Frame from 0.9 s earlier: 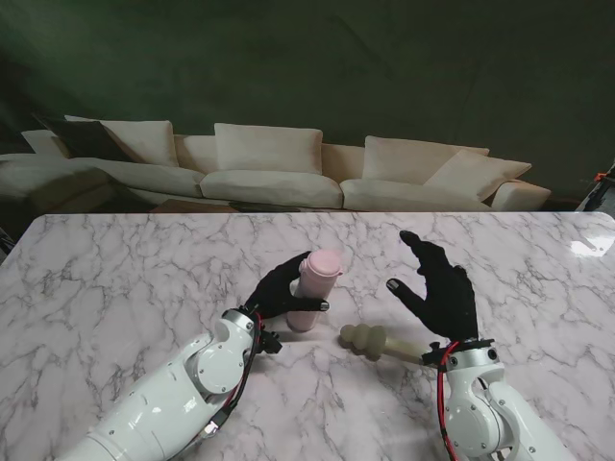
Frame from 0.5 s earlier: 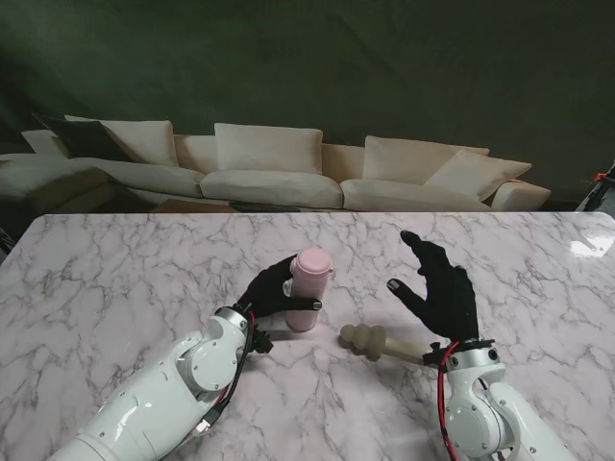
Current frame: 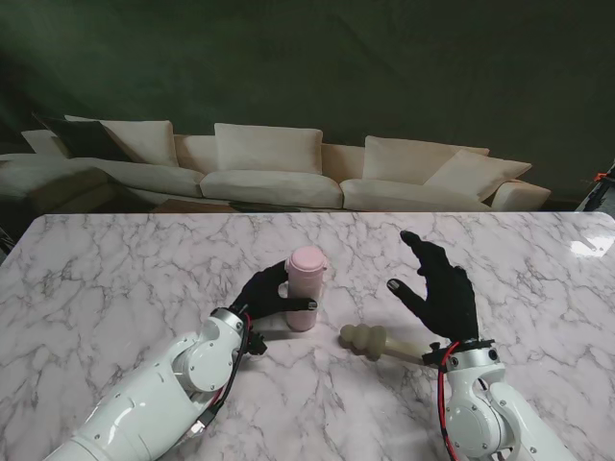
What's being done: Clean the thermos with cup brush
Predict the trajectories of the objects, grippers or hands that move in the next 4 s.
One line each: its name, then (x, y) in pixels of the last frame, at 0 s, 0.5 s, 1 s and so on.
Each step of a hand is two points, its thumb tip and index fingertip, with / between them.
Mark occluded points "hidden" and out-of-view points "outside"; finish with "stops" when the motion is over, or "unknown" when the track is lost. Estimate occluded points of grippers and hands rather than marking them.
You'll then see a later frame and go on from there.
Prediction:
left black-gloved robot hand: (314, 305)/(304, 262) (310, 310)/(298, 268) (308, 315)/(294, 272) (306, 318)/(292, 272) (301, 315)/(287, 267) (286, 313)/(272, 264) (239, 302)/(229, 264) (253, 263)/(252, 229) (261, 256)/(262, 232)
right black-gloved robot hand: (389, 283)/(403, 233) (389, 283)/(402, 234) (389, 283)/(402, 234) (389, 283)/(402, 234) (390, 283)/(402, 234) (390, 283)/(403, 234) (391, 281)/(401, 242) (376, 269)/(376, 234) (372, 263)/(367, 234)

